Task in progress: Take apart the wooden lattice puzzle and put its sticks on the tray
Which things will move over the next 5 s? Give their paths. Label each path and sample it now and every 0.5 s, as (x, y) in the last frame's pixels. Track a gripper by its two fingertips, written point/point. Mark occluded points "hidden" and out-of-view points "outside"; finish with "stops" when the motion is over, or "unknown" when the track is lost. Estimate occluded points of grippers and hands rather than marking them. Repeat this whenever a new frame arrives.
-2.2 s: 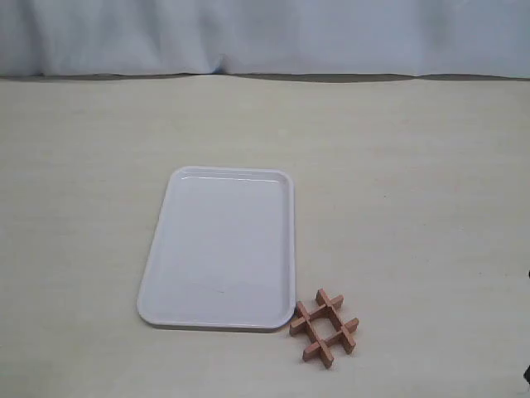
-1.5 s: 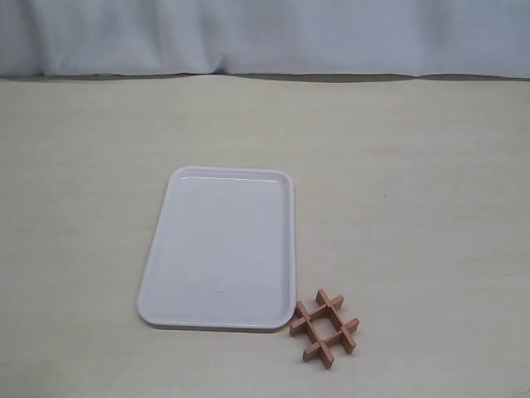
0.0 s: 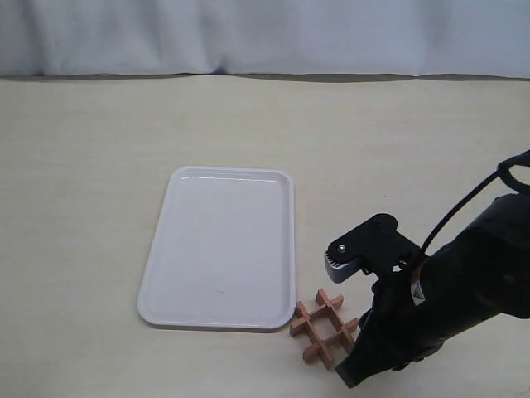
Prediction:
notched wooden stick: (336, 321) (336, 321) (336, 321) (336, 321) (335, 321) (330, 317) (326, 308) (305, 245) (242, 196) (216, 208) (213, 213)
notched wooden stick: (315, 334) (315, 334) (315, 334) (315, 334) (314, 334) (310, 332) (307, 325) (307, 321) stops
notched wooden stick: (330, 340) (330, 340) (330, 340) (330, 340) (330, 340) (327, 338) (323, 331) (322, 324) stops
notched wooden stick: (316, 315) (316, 315) (316, 315) (316, 315) (315, 316) (312, 314) (308, 307) (309, 303) stops
robot's right gripper: (365, 350)/(381, 337) (360, 372)/(386, 351) (346, 363)/(372, 345) (341, 357)/(367, 340) (340, 354)/(360, 342) (344, 342)/(348, 340) (341, 334)/(345, 331) (320, 269)/(325, 266) (242, 217)/(246, 215) (211, 214)/(242, 203) (303, 223)/(323, 205)

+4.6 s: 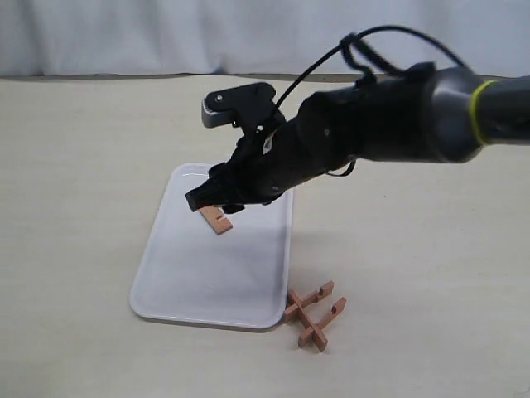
notched wooden stick: (307, 320) (307, 320) (307, 320) (307, 320) (307, 320) (307, 320) (304, 312) (289, 274) (195, 215) (170, 260) (170, 260)
robot's right gripper: (210, 203)/(243, 191) (324, 245)/(343, 226) (362, 363)/(381, 344) (335, 373)/(355, 355) (320, 367)/(339, 347) (308, 365)/(326, 346) (318, 345)/(322, 341) (309, 310)/(313, 306) (205, 244)/(211, 241) (160, 252)/(195, 229) (366, 325)/(364, 274)

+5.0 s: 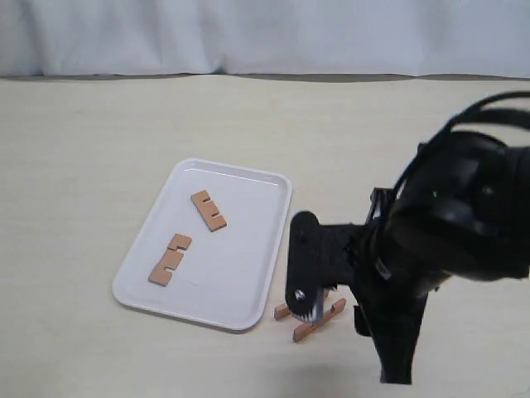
notched wooden stick: (320, 320) hidden hidden hidden hidden hidden hidden hidden (209, 231) (203, 248) (200, 259)
robot's right gripper: (366, 325)/(364, 274) (336, 334)/(325, 284) (334, 347)/(321, 299) (329, 354)/(316, 307) (320, 349)/(308, 303) (321, 350)/(308, 303) (323, 355)/(312, 313) (321, 312)/(320, 307) (212, 223)/(214, 218) (182, 253)/(206, 217) (272, 249)/(287, 201)

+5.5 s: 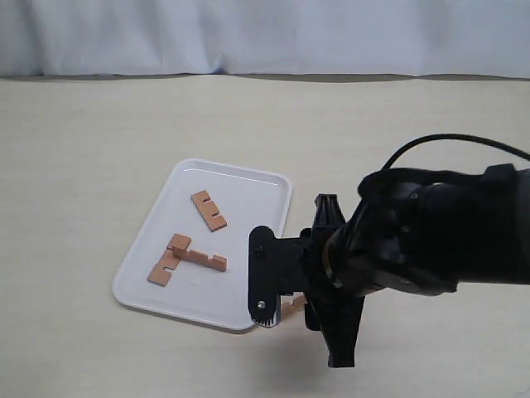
notched wooden stick: (302, 302) hidden hidden hidden hidden hidden (244, 207) stops
robot's right gripper: (312, 312)/(309, 262) (306, 318)/(299, 279) (299, 266)/(298, 261) (235, 197)/(238, 193) (222, 207)/(245, 185) (302, 225)/(304, 222) (497, 231)/(501, 230) outside outside outside outside

